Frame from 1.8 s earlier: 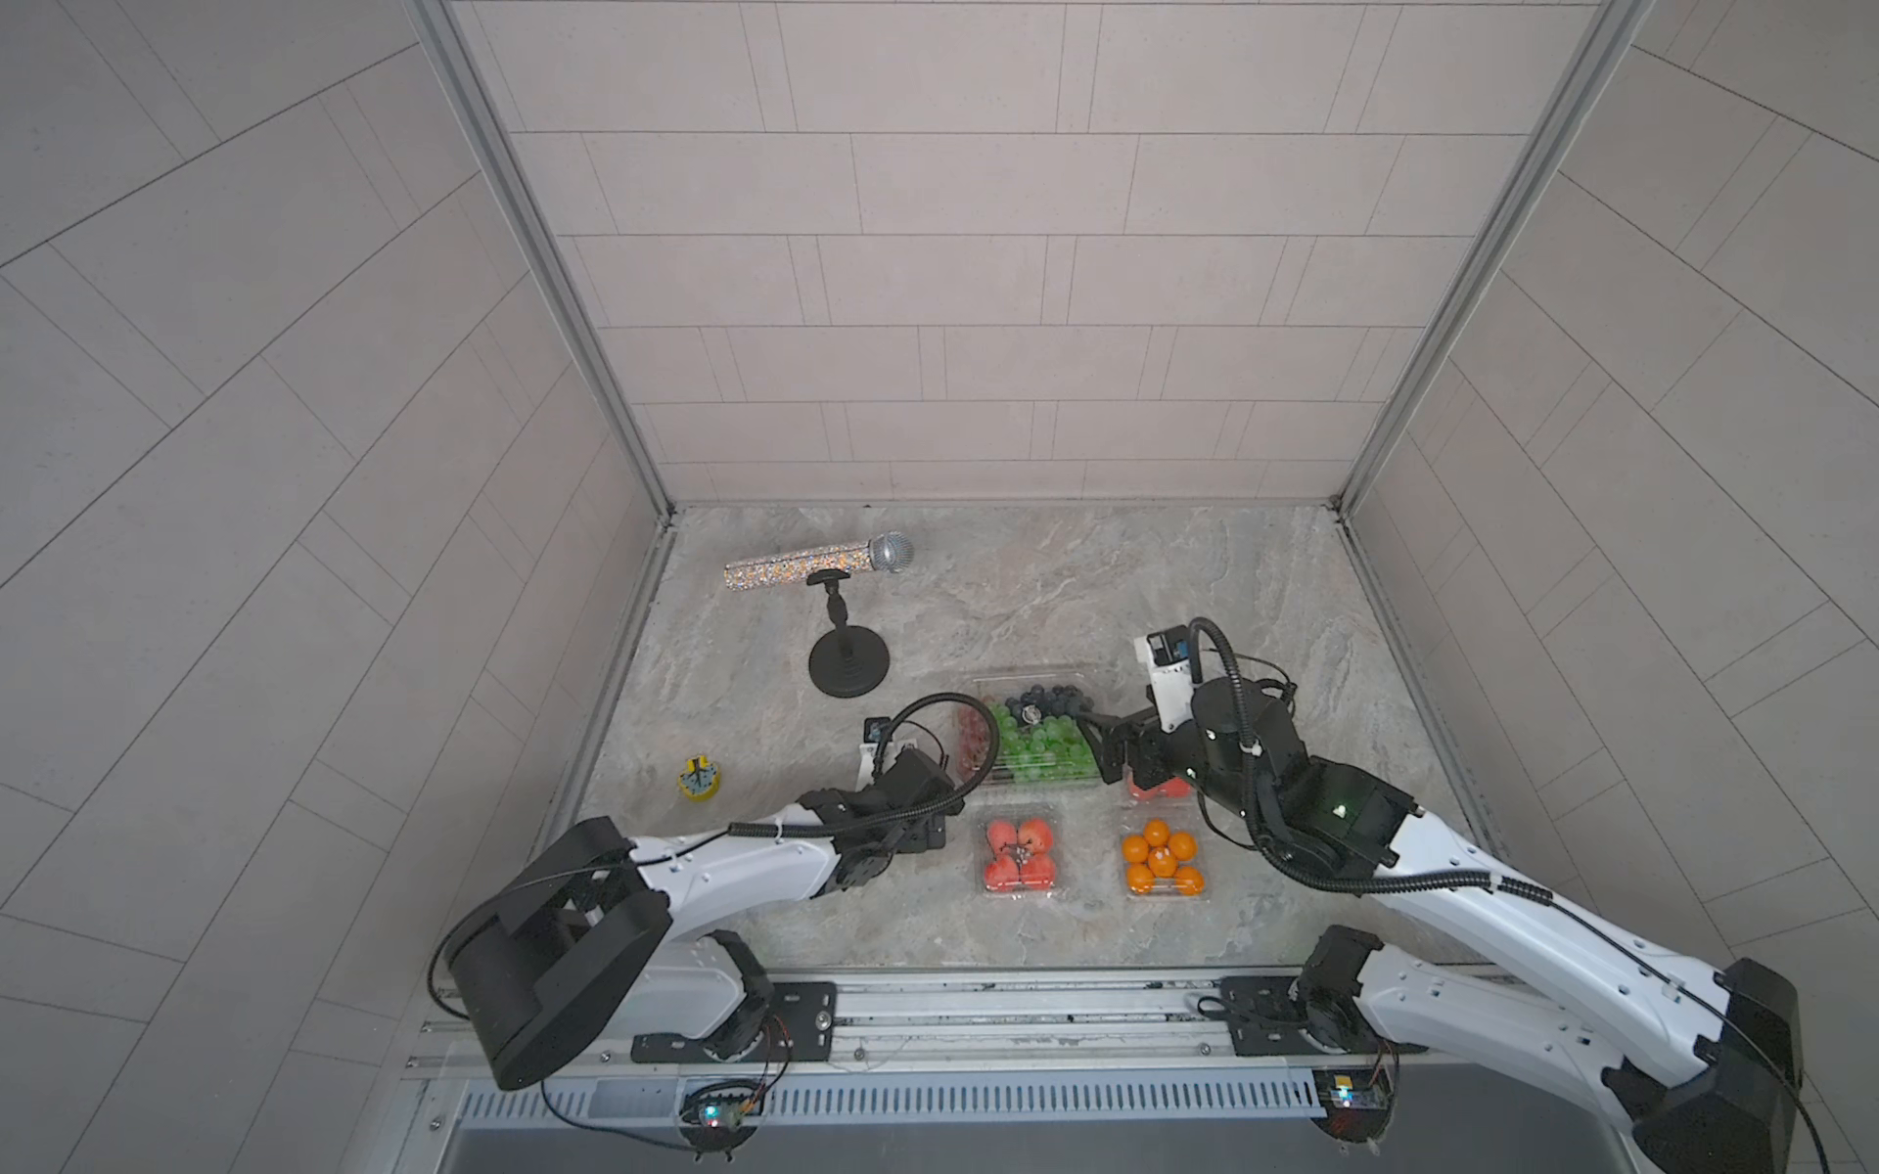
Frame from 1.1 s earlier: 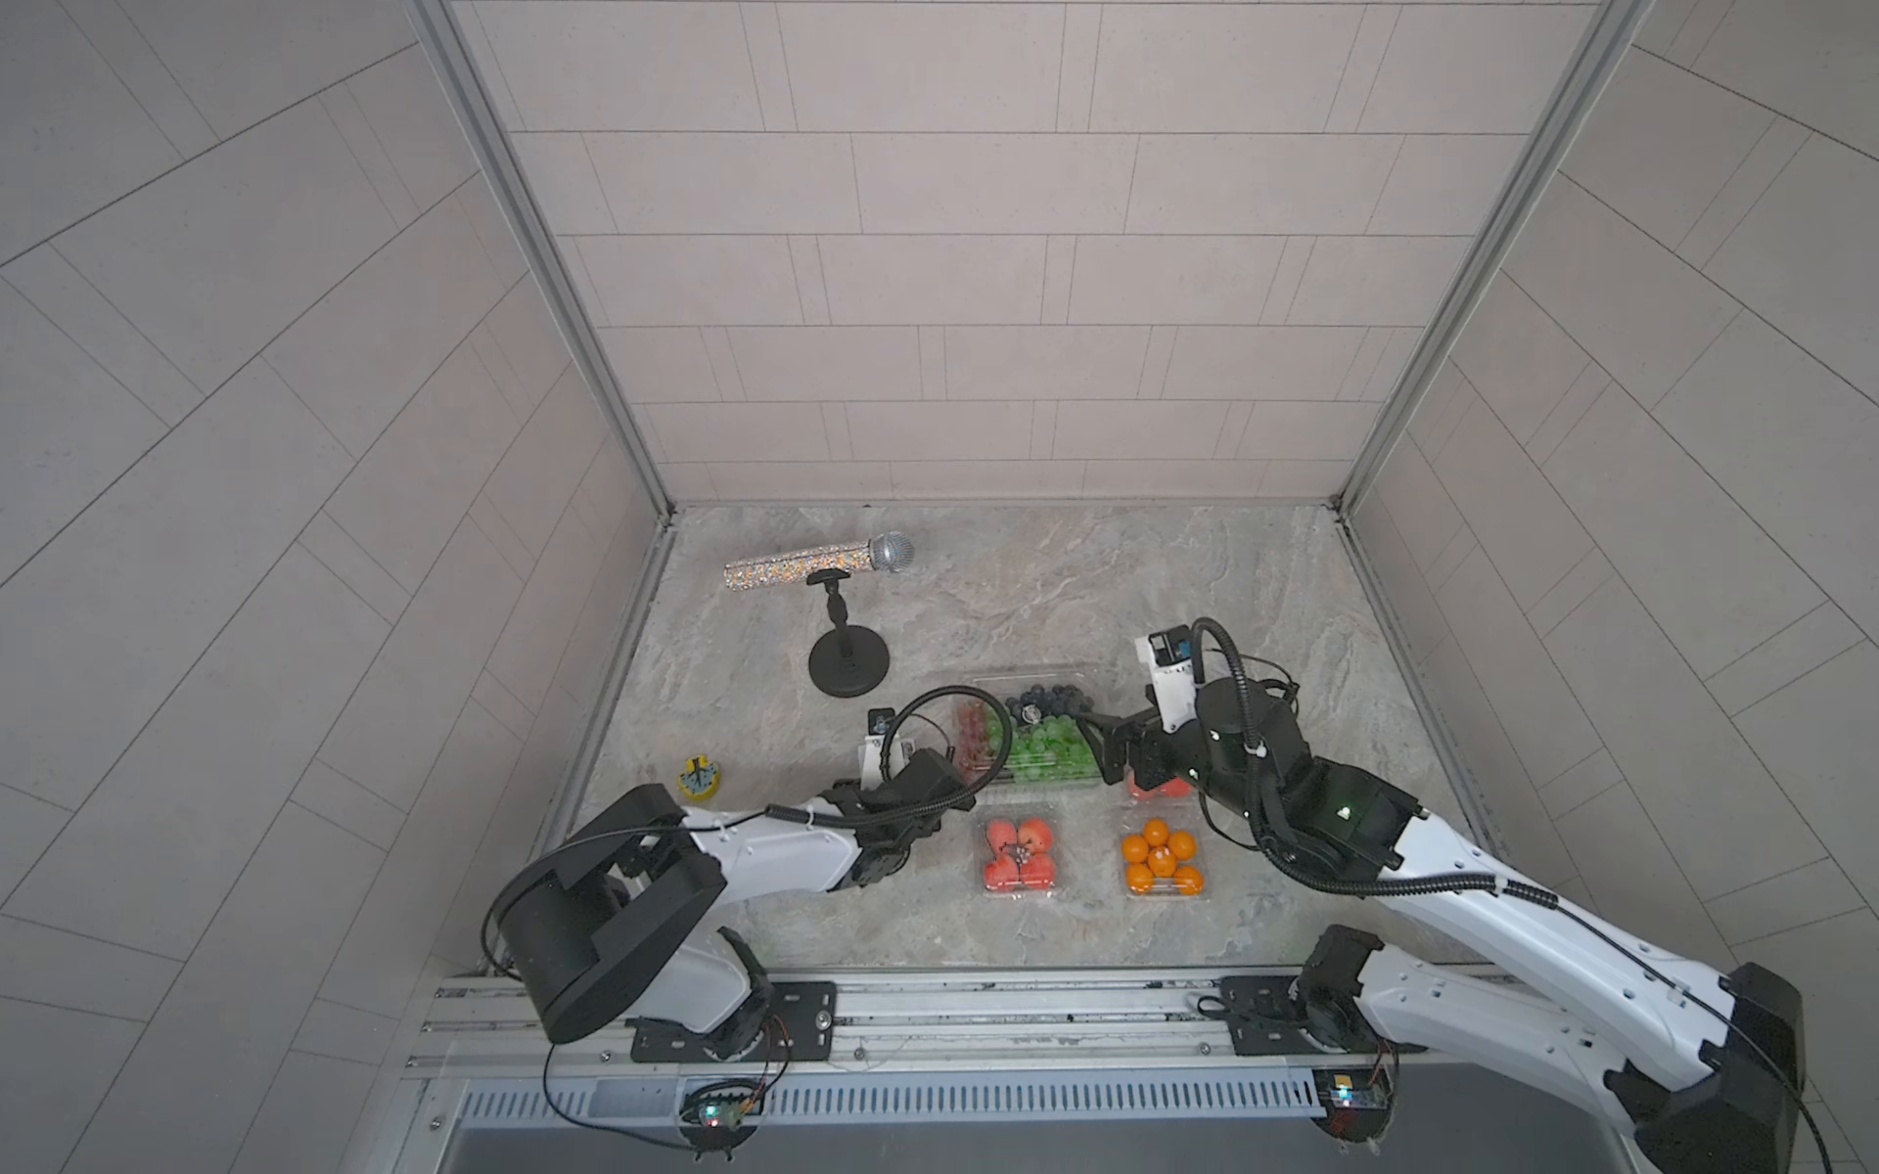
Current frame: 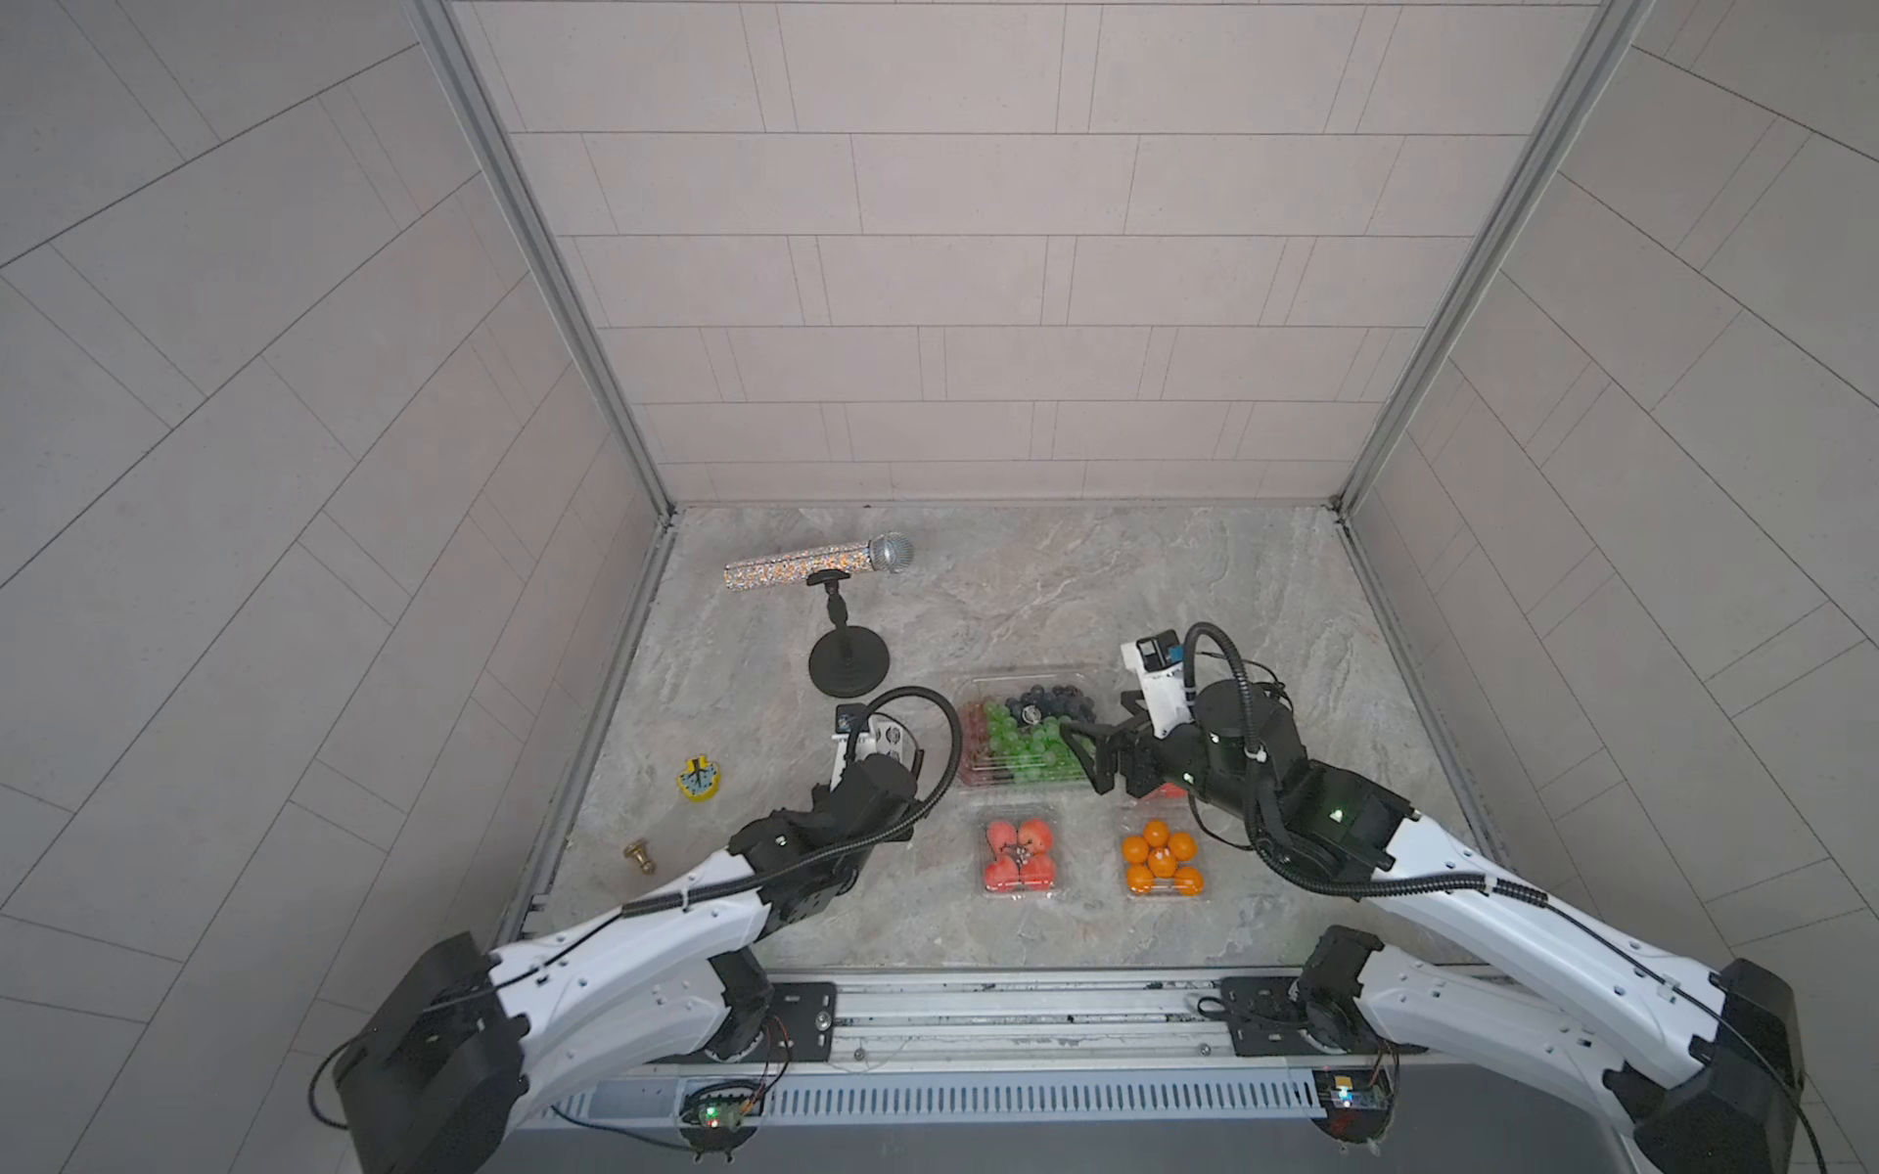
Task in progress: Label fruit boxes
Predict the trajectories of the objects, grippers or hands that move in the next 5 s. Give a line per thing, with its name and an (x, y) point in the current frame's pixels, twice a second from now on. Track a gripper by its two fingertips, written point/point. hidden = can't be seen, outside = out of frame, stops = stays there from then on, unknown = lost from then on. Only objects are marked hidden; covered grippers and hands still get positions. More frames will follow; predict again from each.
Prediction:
white sticker sheet: (887, 757) (925, 734) (938, 734) (970, 721) (1008, 716) (1032, 750) (1034, 762) stops
round fruit sticker: hidden (913, 722) (926, 720) (954, 705) (985, 699) (1003, 735) (1005, 747) stops
left gripper: (904, 790)/(896, 784) (939, 745)/(934, 743) (950, 748)/(945, 743) (968, 765)/(946, 741) (991, 789)/(948, 742) (1019, 811)/(970, 752) (1018, 788)/(1005, 768) stops
right gripper: (1060, 731)/(1080, 713) (1013, 731)/(1028, 696) (956, 726)/(973, 707) (973, 710)/(983, 698) (1021, 701)/(1024, 693) (1053, 733)/(1054, 727) (1055, 740)/(1055, 734) (1052, 744)/(1059, 727) (1037, 755)/(1040, 743) (1031, 761)/(1031, 752) (1032, 765)/(1032, 758)

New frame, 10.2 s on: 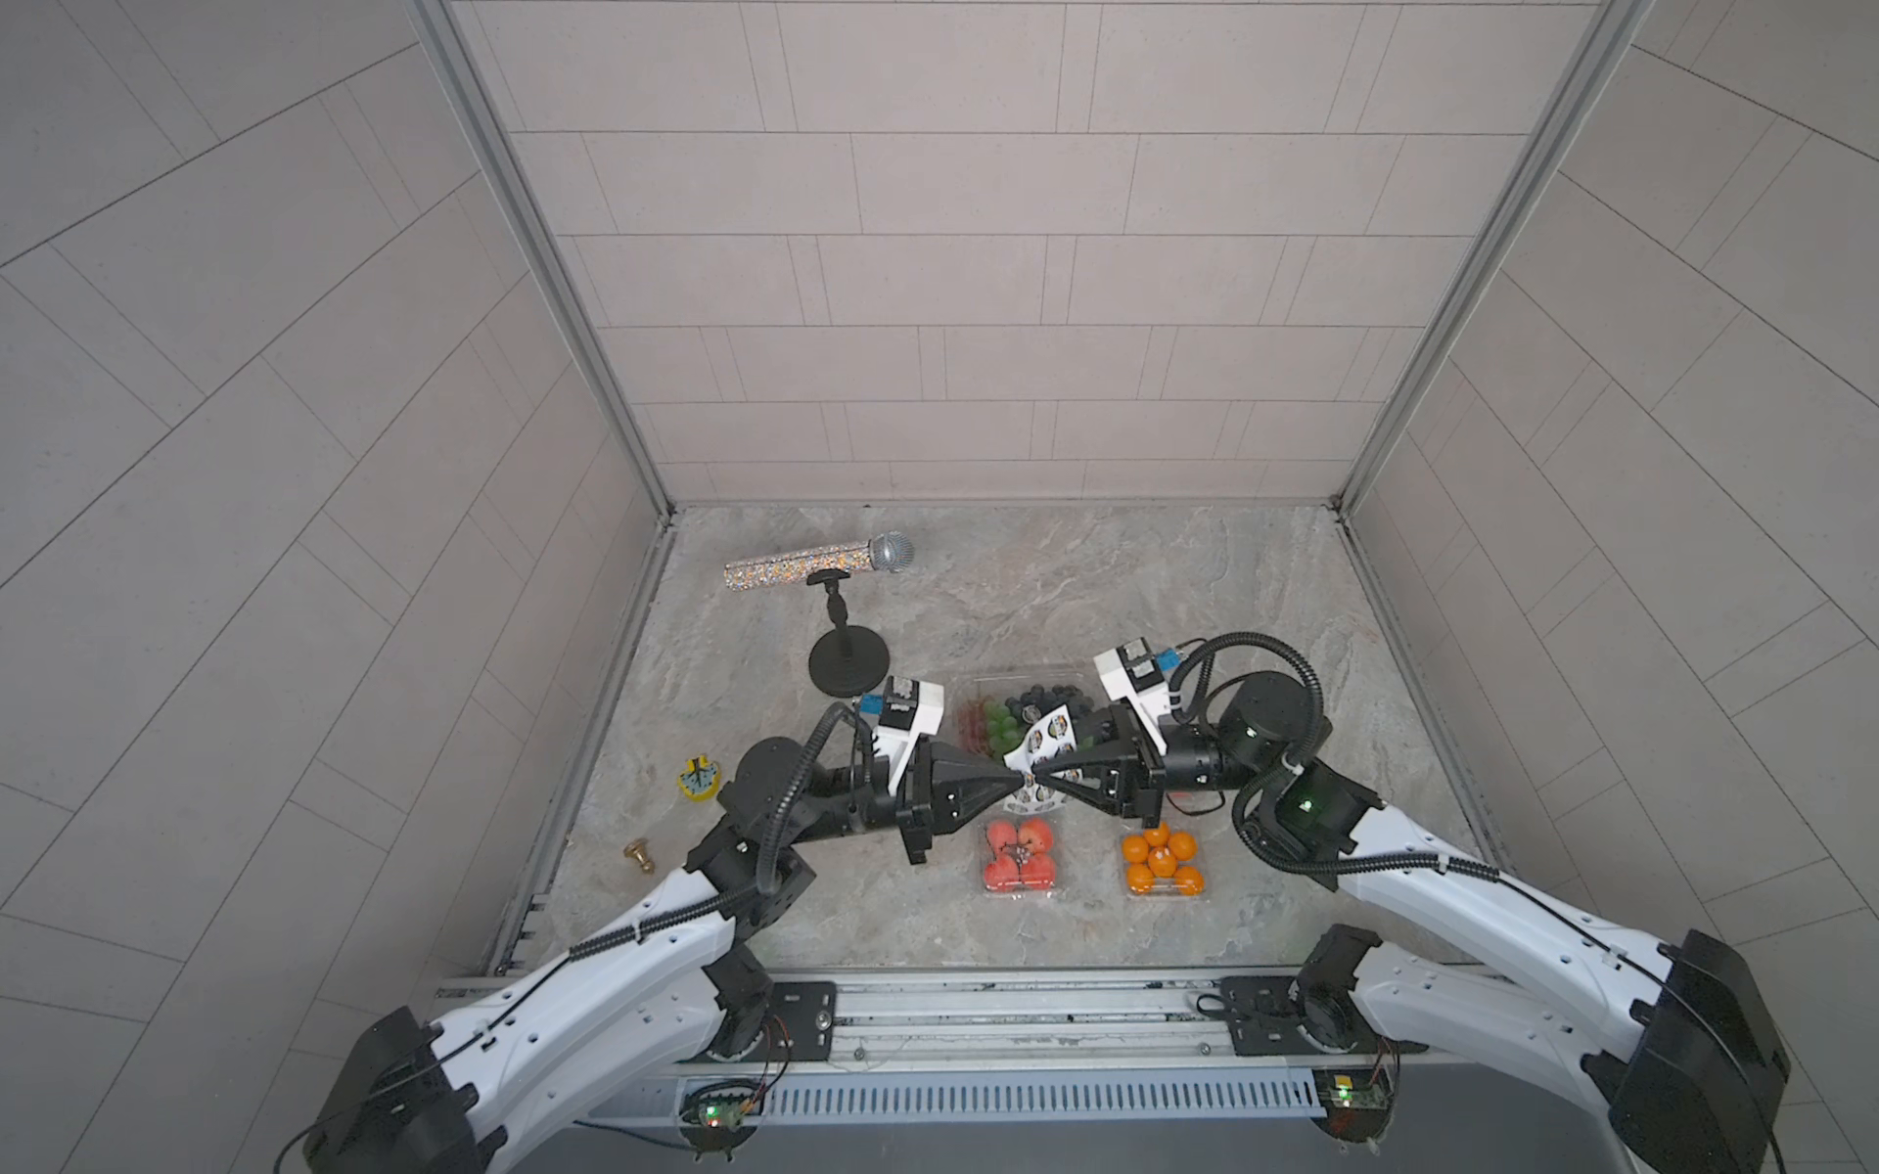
left gripper: (1025, 778)/(1025, 772) (1022, 775)/(1022, 769) (1022, 775)/(1022, 769) (1019, 777)/(1019, 771) (1019, 778)/(1019, 772) (1022, 781)/(1022, 775) (1019, 781)/(1019, 775) (1021, 817)/(985, 758) (1028, 816)/(1004, 776) (1034, 807)/(1031, 799) (1036, 807)/(1035, 801)

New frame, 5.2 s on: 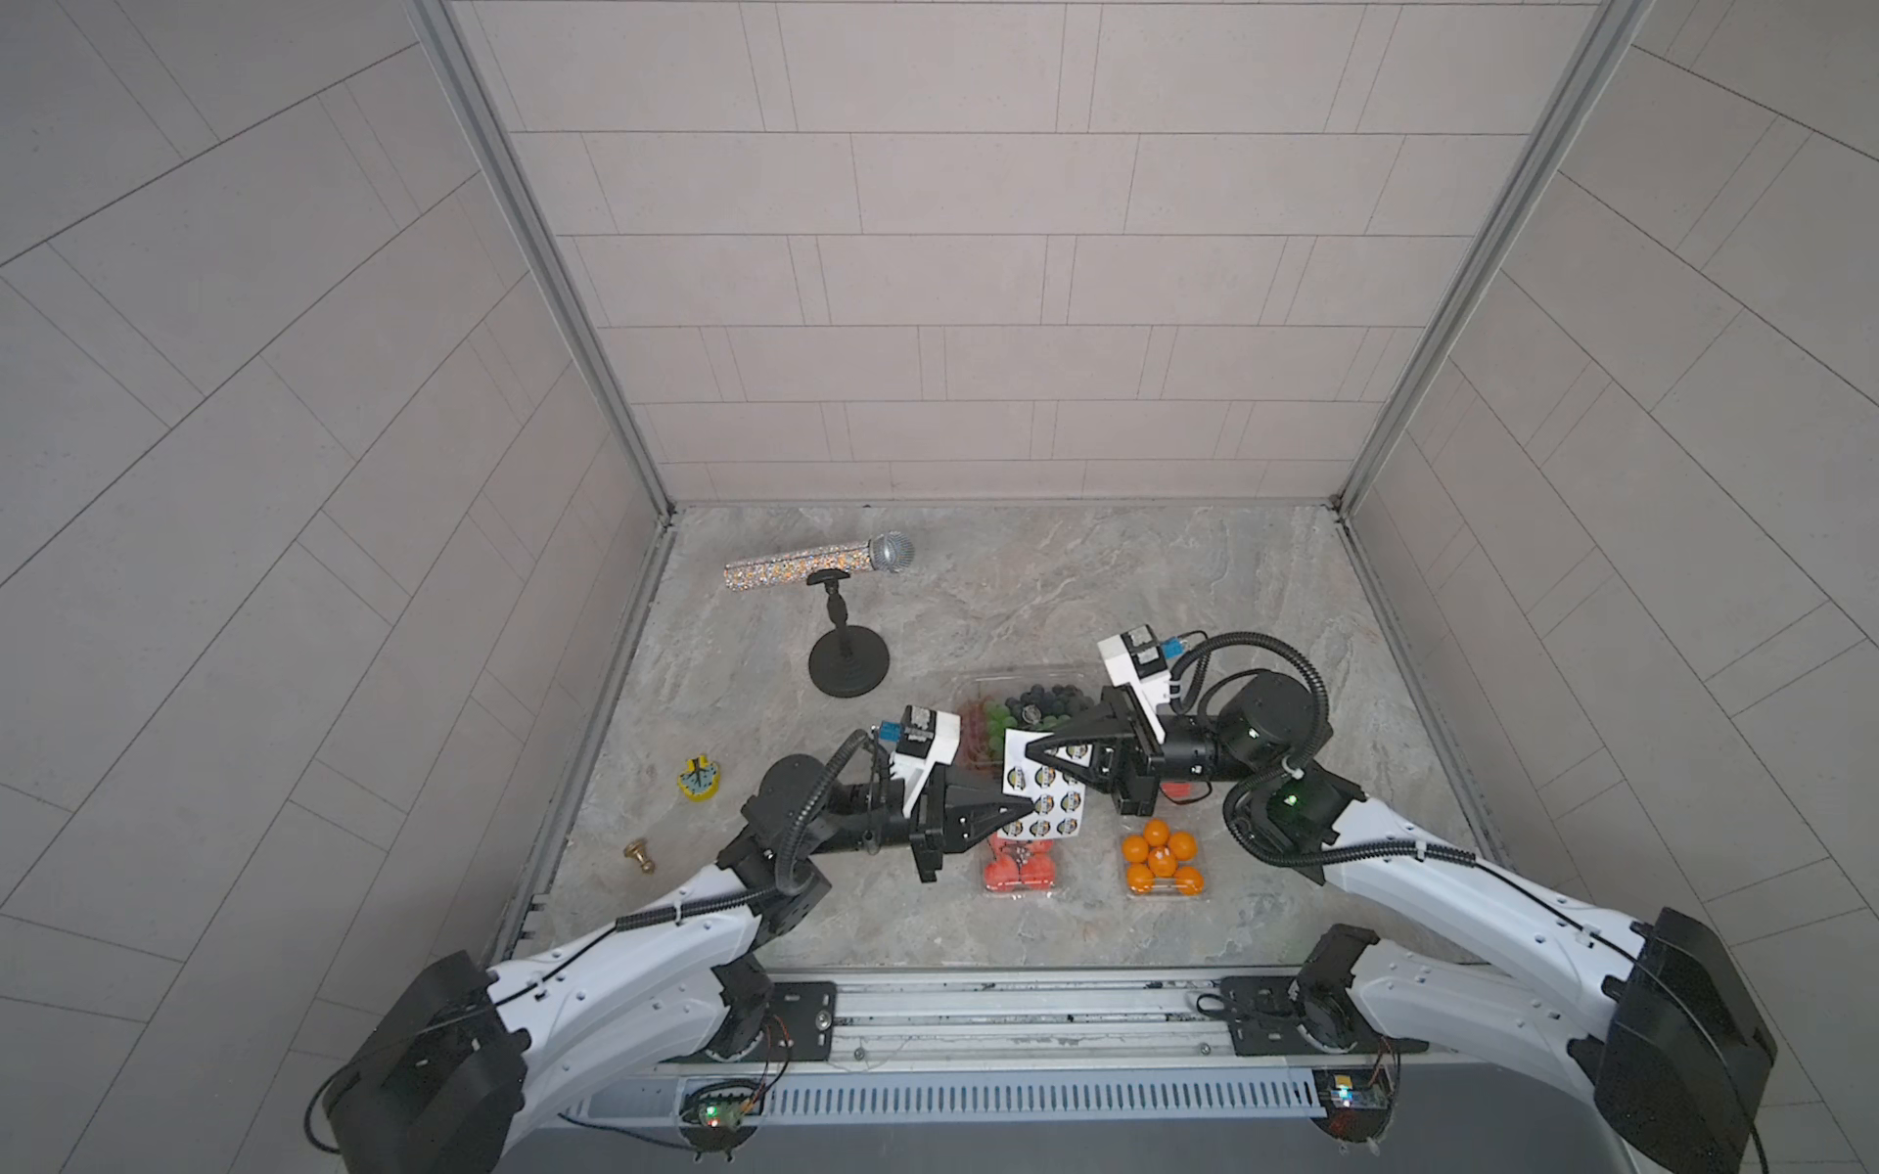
white sticker sheet: (1045, 784) (1022, 754) (1002, 735) stops
round fruit sticker: (1016, 775) (998, 754) (984, 740) stops
left gripper: (1036, 807)/(1036, 801) (1016, 778)/(1016, 772) (999, 758)/(996, 752) stops
right gripper: (1025, 754)/(1025, 745) (1039, 728)/(1051, 693) (1003, 745)/(1032, 710) (988, 746)/(1011, 718) (979, 736)/(991, 724) stops

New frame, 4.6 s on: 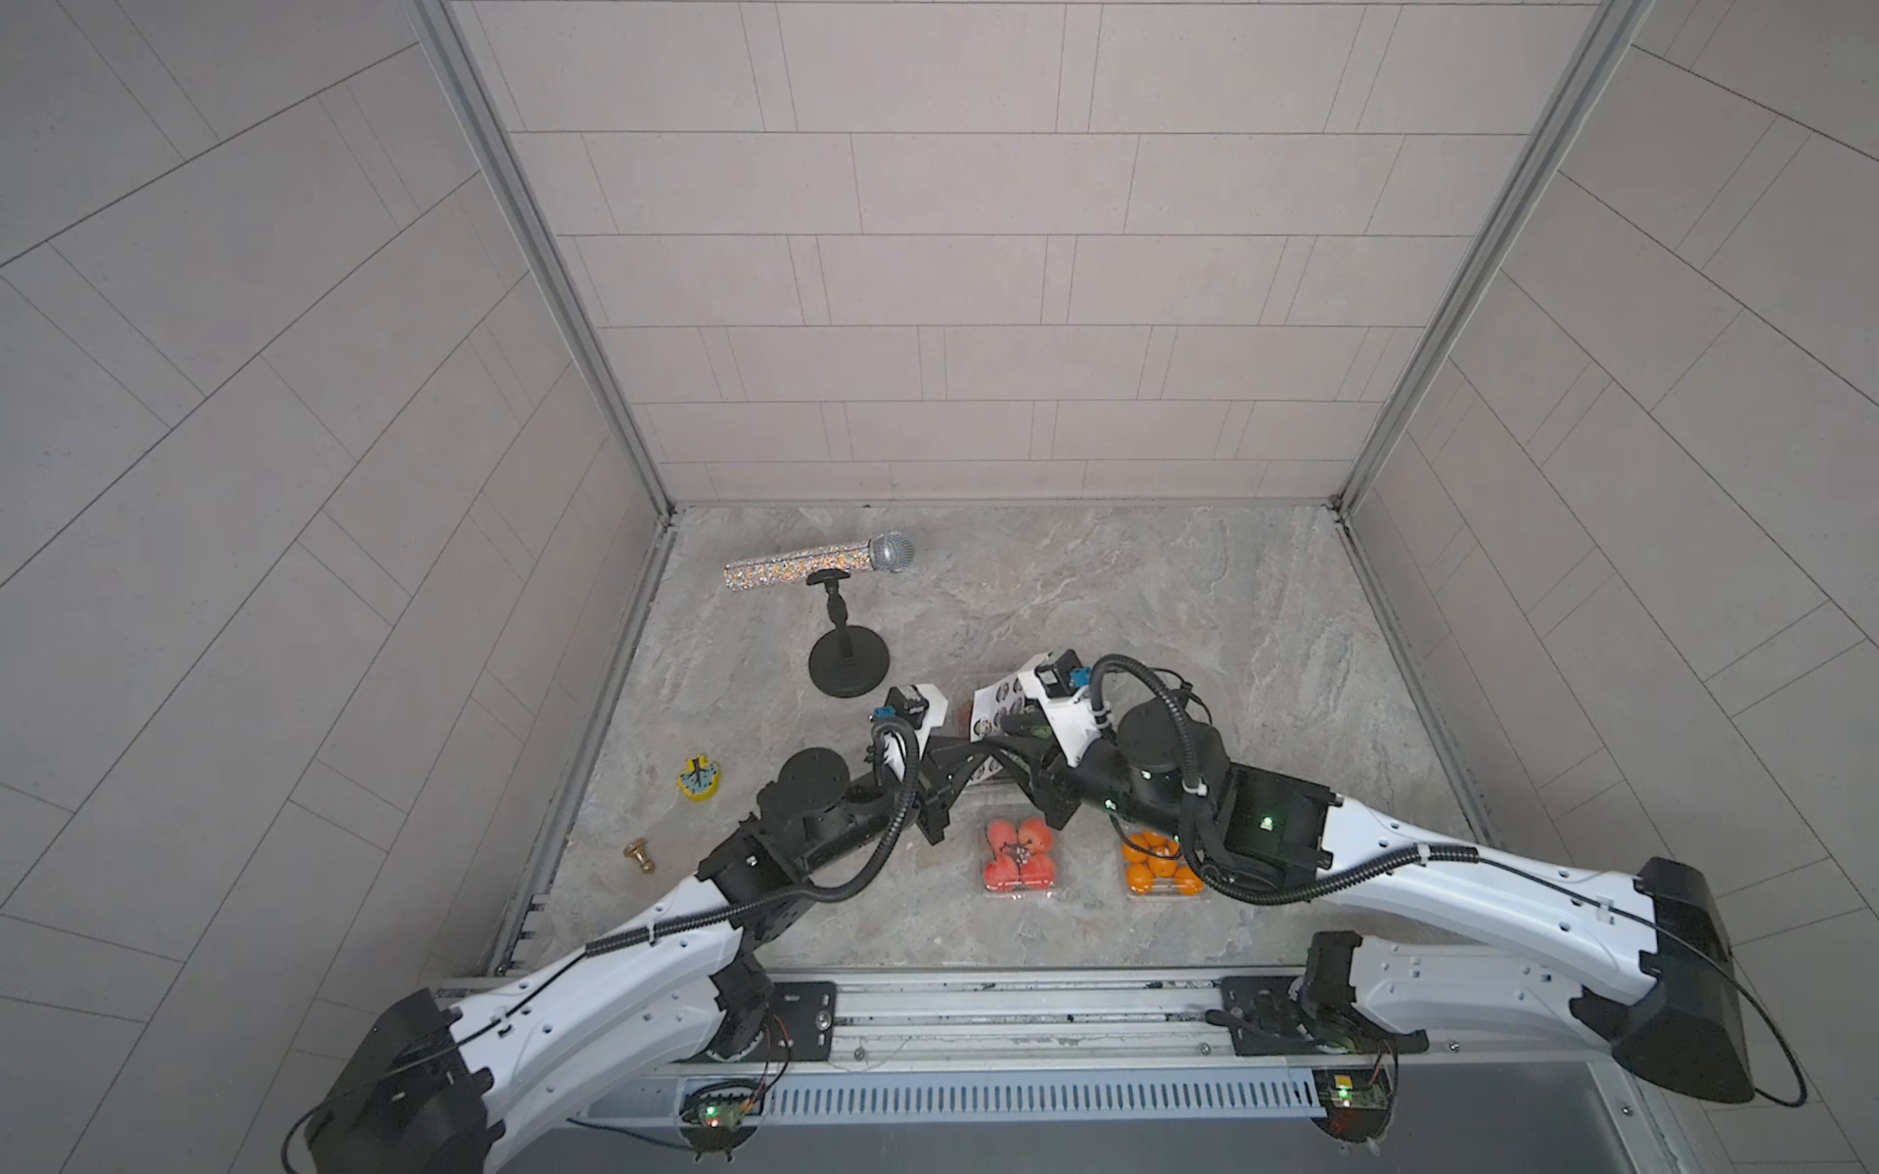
white sticker sheet: (1007, 722) (1003, 726) (999, 726) (965, 711) (941, 757) (925, 778) (922, 781) (916, 787) (901, 805) (893, 815) (888, 818)
round fruit sticker: (983, 734) (982, 734) (979, 734) (1043, 699) hidden hidden hidden hidden hidden hidden (1163, 766)
left gripper: (992, 748)/(989, 743) (990, 750)/(988, 744) (985, 747)/(982, 741) (965, 729)/(962, 723) (944, 772)/(941, 766) (931, 790)/(928, 784) (928, 790)/(925, 784) (922, 795)/(919, 790) (901, 816)/(896, 810) (900, 829)/(884, 817) (912, 837)/(879, 814)
right gripper: (983, 740)/(1004, 716) (980, 736)/(991, 724) (976, 736)/(981, 730) (1043, 701)/(1049, 693) (1137, 730)/(1141, 724) (1160, 760)/(1163, 754) (1157, 772)/(1163, 766) (1154, 769)/(1163, 766) (1154, 765)/(1165, 764) (1151, 758)/(1163, 754) (1147, 749)/(1158, 739)

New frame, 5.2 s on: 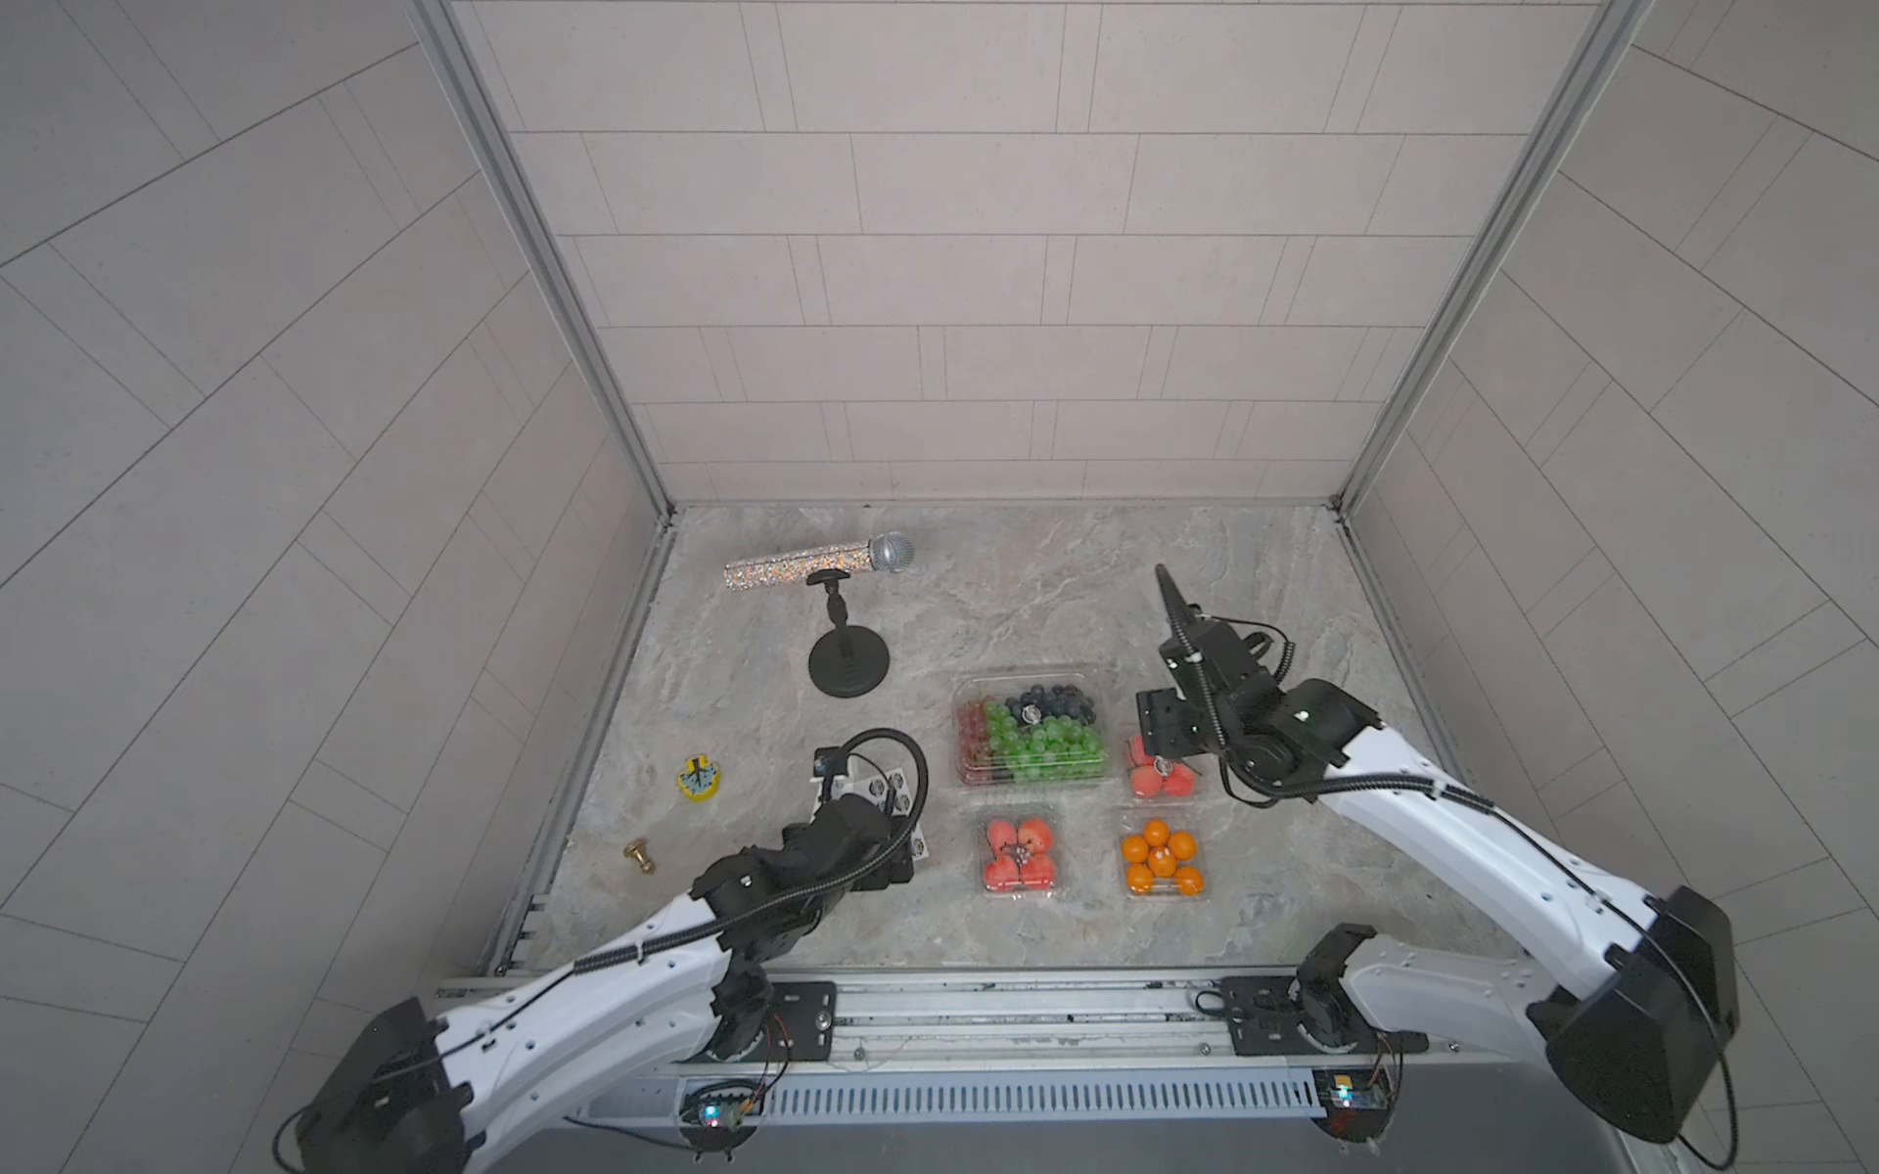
white sticker sheet: (887, 819) (893, 811) (895, 814) (896, 816) (898, 808) (917, 755) (942, 734) (937, 717) (972, 700) (988, 722) (1001, 747)
left gripper: (916, 839)/(878, 813) (946, 852)/(897, 814) (958, 858)/(910, 817) (964, 859)/(919, 819) (950, 847)/(918, 816) (923, 795)/(915, 789) (951, 754)/(946, 748) (954, 752)/(948, 746) (973, 773)/(921, 735) (982, 782)/(939, 748) (989, 789)/(960, 763)
right gripper: (1145, 745)/(1157, 734) (1160, 753)/(1156, 713) (1154, 755)/(1142, 711) (1150, 758)/(1132, 710) (1132, 760)/(1121, 712) (1020, 754)/(1064, 723) (949, 733)/(973, 709) (935, 728)/(942, 721) (983, 711)/(986, 703) (1005, 735)/(1007, 727) (1025, 761)/(1026, 755)

